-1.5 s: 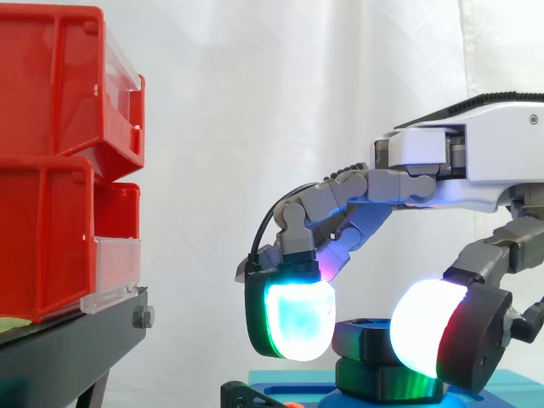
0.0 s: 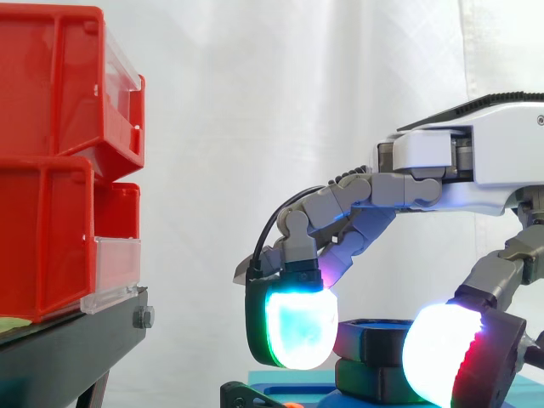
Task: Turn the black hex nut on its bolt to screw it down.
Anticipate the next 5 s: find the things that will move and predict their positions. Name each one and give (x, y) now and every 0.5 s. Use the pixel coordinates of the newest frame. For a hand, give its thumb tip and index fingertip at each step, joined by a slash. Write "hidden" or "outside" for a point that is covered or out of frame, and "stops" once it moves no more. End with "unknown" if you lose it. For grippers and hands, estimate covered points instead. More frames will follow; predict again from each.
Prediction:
five-fingered robot hand: (410, 352)/(312, 351) (409, 352)/(313, 354) (408, 351)/(313, 357) (407, 326)/(302, 345) (408, 262)/(291, 303) (473, 199)/(347, 261) (537, 173)/(428, 241) (541, 166)/(489, 223) (542, 160)/(538, 208) (542, 153)/(535, 201) (542, 148)/(533, 196)

